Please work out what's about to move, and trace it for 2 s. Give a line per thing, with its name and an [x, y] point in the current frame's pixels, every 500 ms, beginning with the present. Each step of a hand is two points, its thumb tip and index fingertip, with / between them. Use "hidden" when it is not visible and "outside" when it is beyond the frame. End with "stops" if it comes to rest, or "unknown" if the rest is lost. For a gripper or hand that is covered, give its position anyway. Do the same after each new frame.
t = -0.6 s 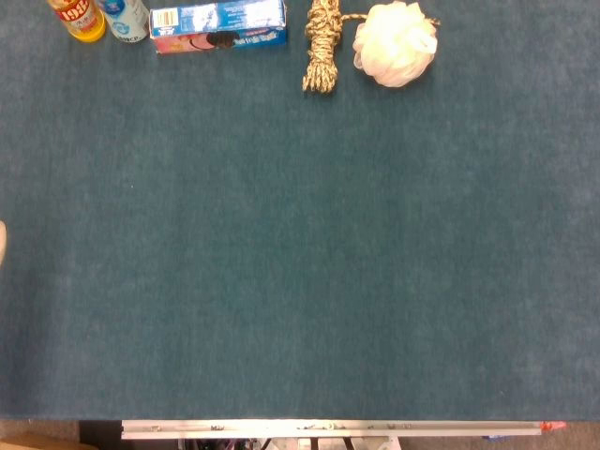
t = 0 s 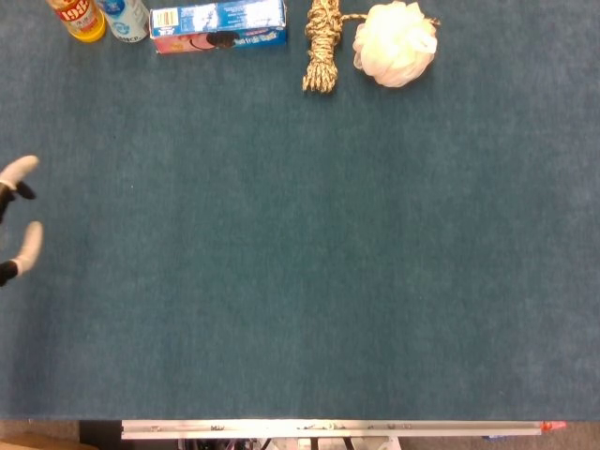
five-fingered robot hand: [36, 226]/[35, 160] [161, 258]/[178, 187] [244, 287]/[281, 225] [259, 292]/[302, 234] [263, 297]/[307, 241]

